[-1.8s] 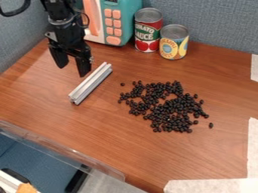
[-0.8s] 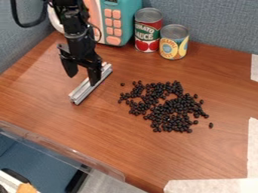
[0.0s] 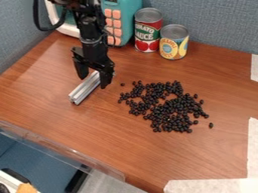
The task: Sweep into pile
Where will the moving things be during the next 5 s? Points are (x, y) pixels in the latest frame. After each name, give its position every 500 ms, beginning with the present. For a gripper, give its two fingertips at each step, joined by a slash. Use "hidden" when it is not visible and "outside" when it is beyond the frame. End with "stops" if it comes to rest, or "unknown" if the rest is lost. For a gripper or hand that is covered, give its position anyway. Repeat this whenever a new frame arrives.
silver aluminum bar: (91, 83) (91, 83) (94, 84) (98, 84) (120, 92) (152, 103) (152, 96) (143, 83) (133, 75) (131, 75) (148, 74)
black beans: (166, 106) (166, 106) (166, 106) (166, 106) (168, 106) (177, 111) (181, 113) stops
black robot gripper: (83, 79)/(104, 88) (87, 79)/(99, 85) (90, 80)/(100, 85) (93, 80)/(104, 86) (116, 88)/(128, 93) (148, 99)/(161, 105) (148, 91)/(161, 97) (138, 78)/(151, 83) (127, 69)/(140, 73) (126, 72)/(137, 78) (144, 70)/(153, 77)

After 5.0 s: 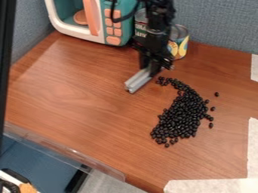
silver aluminum bar: (148, 74) (162, 82) (173, 91) (178, 102) (179, 97) (161, 83) (151, 101) (142, 119) (132, 137) (139, 135) (146, 132)
black beans: (183, 113) (183, 114) (185, 116) (188, 120) (189, 121) stops
black robot gripper: (144, 70)/(153, 77) (159, 77)/(168, 85) (170, 86)/(178, 95) (175, 96)/(183, 106) (176, 91)/(185, 101) (157, 78)/(167, 87) (146, 98)/(158, 104) (135, 118)/(150, 122) (124, 138)/(141, 139) (131, 136)/(148, 136) (139, 133)/(155, 132)

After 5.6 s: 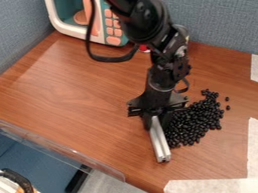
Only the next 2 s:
silver aluminum bar: (154, 129) (170, 121) (172, 117) (168, 112) (151, 98)
black beans: (192, 120) (199, 120) (201, 120) stops
black robot gripper: (148, 130)/(164, 128) (162, 122)/(179, 119) (165, 119)/(181, 116) (161, 114)/(178, 113) (144, 98)/(158, 101)

